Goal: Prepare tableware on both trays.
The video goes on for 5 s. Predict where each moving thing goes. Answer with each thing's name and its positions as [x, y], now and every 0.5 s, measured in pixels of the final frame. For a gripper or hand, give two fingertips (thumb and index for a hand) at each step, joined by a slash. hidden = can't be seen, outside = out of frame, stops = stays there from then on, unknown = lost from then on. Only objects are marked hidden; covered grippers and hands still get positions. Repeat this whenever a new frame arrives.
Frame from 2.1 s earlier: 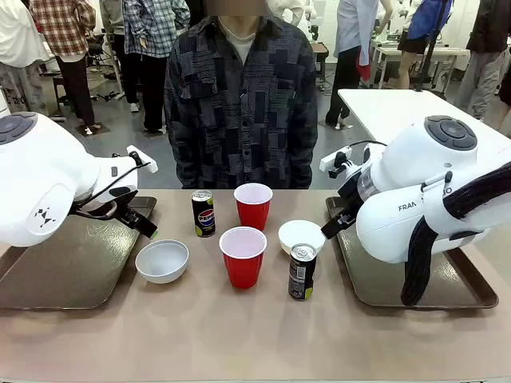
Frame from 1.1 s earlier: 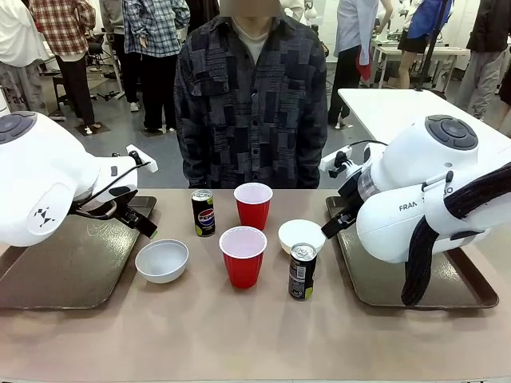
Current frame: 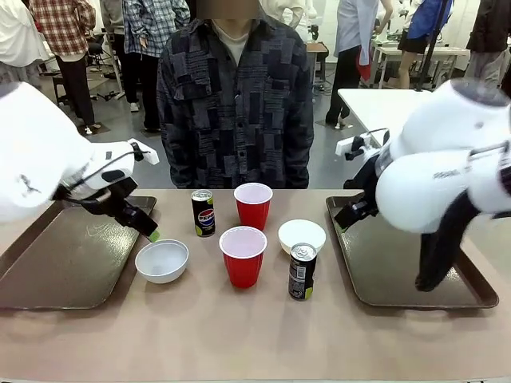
red plastic cup: [253, 206] [253, 206] [253, 206] [253, 206] [253, 206] [253, 206] [253, 206] [252, 206] [251, 206] [250, 203] [249, 131]
hand on the right: outside outside outside outside outside outside outside [276, 171]/[280, 180] [249, 190]/[262, 203] [246, 189]/[259, 205] [229, 141]/[240, 155]
robot's left gripper: [156, 239]/[130, 223] [119, 240]/[91, 220] [119, 233]/[89, 218] [44, 177]/[39, 194] outside outside outside outside outside outside [42, 174]/[6, 190]
robot's right gripper: [369, 215]/[339, 229] [408, 238]/[369, 254] [411, 238]/[371, 254] [496, 224]/[461, 209] outside outside stops

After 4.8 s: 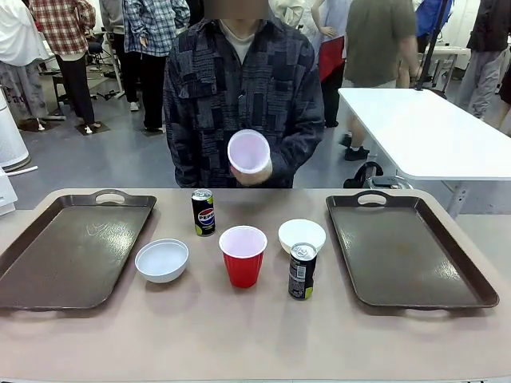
red plastic cup: [248, 153] [251, 99] [321, 155] [380, 200] [391, 209] stops
black Pepsi can: [204, 213] [204, 213] [204, 213] [204, 213] [204, 213] [204, 213] [204, 213] [204, 213] [204, 213] [203, 212] [148, 200]
white bowl: [162, 261] [162, 261] [162, 261] [162, 261] [162, 261] [162, 261] [158, 254] [154, 245] [117, 219] [62, 211] [49, 220]
hand on the left: outside outside outside outside outside outside outside outside [213, 198]/[195, 211] [216, 210]/[203, 217] [163, 202]/[144, 206]
hand on the right: [231, 166]/[242, 176] [227, 105]/[236, 122] [299, 141]/[332, 158] [357, 194]/[395, 204] [365, 177]/[377, 180] outside outside outside outside outside outside
robot's left gripper: outside [103, 200]/[62, 206] [136, 235]/[99, 234] [146, 232]/[110, 231] [154, 240]/[119, 238] [154, 263]/[131, 259] [152, 262]/[140, 260] [145, 258]/[143, 258] [101, 217]/[99, 217] [34, 210]/[32, 210] [24, 222]/[22, 222]

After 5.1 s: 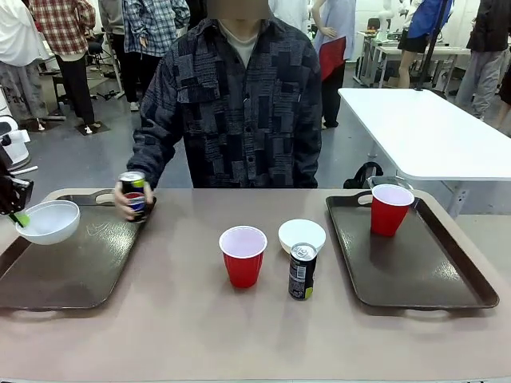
black Pepsi can: [134, 197] [114, 204] [94, 210] [82, 214] stops
white bowl: [48, 222] [49, 236] [50, 249] [54, 257] [63, 255] [71, 254] stops
hand on the left: [150, 200]/[129, 203] [134, 193]/[118, 192] [118, 185]/[106, 181] [108, 180]/[99, 174] outside outside outside outside outside outside outside
hand on the right: outside outside outside outside outside outside outside outside outside [288, 190]/[294, 194] [287, 232]/[303, 228]
robot's left gripper: [25, 224]/[23, 225] [4, 262]/[2, 262] [4, 263]/[2, 263] [41, 259]/[39, 260] [60, 250]/[34, 254] [61, 252]/[25, 256] [57, 246]/[17, 249] [49, 240]/[6, 240] [57, 237]/[18, 240] [28, 192]/[25, 222] outside

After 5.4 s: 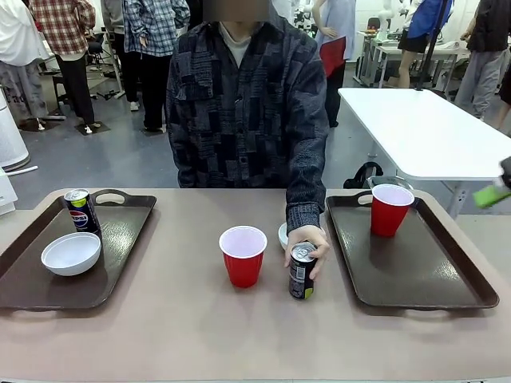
black Pepsi can: [303, 271] [275, 182] [246, 105] [230, 72] [263, 124] [323, 198] [366, 231] stops
hand on the right: [287, 266]/[311, 255] [271, 163]/[268, 176] [253, 85]/[229, 104] [243, 61]/[211, 69] [263, 109]/[251, 114] [312, 185]/[326, 183] [356, 227]/[382, 221] outside outside outside outside
robot's right gripper: outside/[485, 204] [448, 220]/[405, 203] [441, 218]/[400, 201] [403, 225]/[362, 216] [373, 232]/[336, 234] [396, 246]/[354, 247] [442, 250]/[394, 247] [430, 243]/[383, 239] [373, 246]/[331, 242] [355, 241]/[314, 238] [355, 241]/[315, 238]

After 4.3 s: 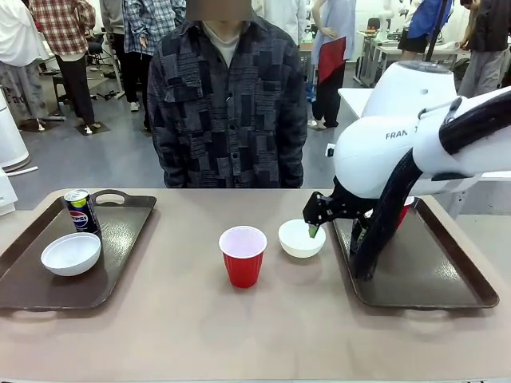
red plastic cup: [243, 256] [243, 256] [243, 256] [243, 256] [243, 256] [243, 256] [243, 256] [239, 226] [234, 176] [236, 113] [218, 113]
white bowl: [302, 239] [302, 239] [302, 239] [302, 239] [302, 239] [297, 237] [311, 214] [341, 214] [376, 233] [395, 246] [402, 249]
hand on the left: outside outside outside outside [194, 189]/[188, 195] [199, 184]/[194, 193] [232, 220]/[212, 250] [250, 218]/[226, 251] [254, 183]/[236, 205] [257, 129]/[246, 140] [233, 120]/[218, 130]
robot's right gripper: [353, 239]/[313, 236] [357, 243]/[316, 240] [349, 235]/[310, 235] [336, 231]/[300, 231] [330, 237]/[306, 236] [320, 237]/[314, 237] [324, 213]/[320, 213] [386, 191]/[381, 191] [414, 226]/[408, 225] [433, 242]/[428, 242] [432, 237]/[427, 237]

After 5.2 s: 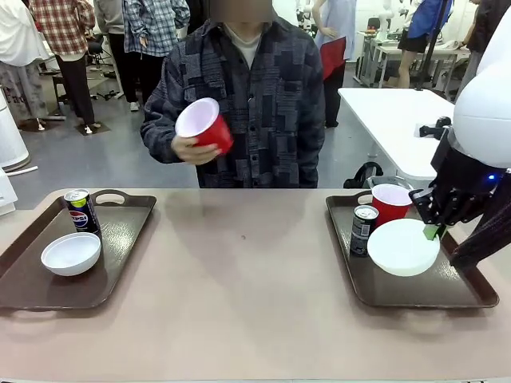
red plastic cup: [204, 128] [167, 160] [129, 192] [114, 205] stops
white bowl: [403, 247] [407, 251] [411, 255] [410, 259] [408, 262] stops
hand on the left: [216, 130]/[197, 141] [179, 150]/[160, 157] [142, 171]/[122, 172] outside outside outside outside outside outside outside outside
robot's right gripper: [436, 237]/[431, 237] [453, 245]/[449, 245] [441, 255]/[438, 255] [434, 255]/[430, 254] [441, 259]/[421, 257] [460, 251]/[420, 247] [487, 247]/[436, 244] [500, 222]/[449, 223] [500, 214]/[451, 216] [500, 216]/[450, 217] outside/[478, 177]

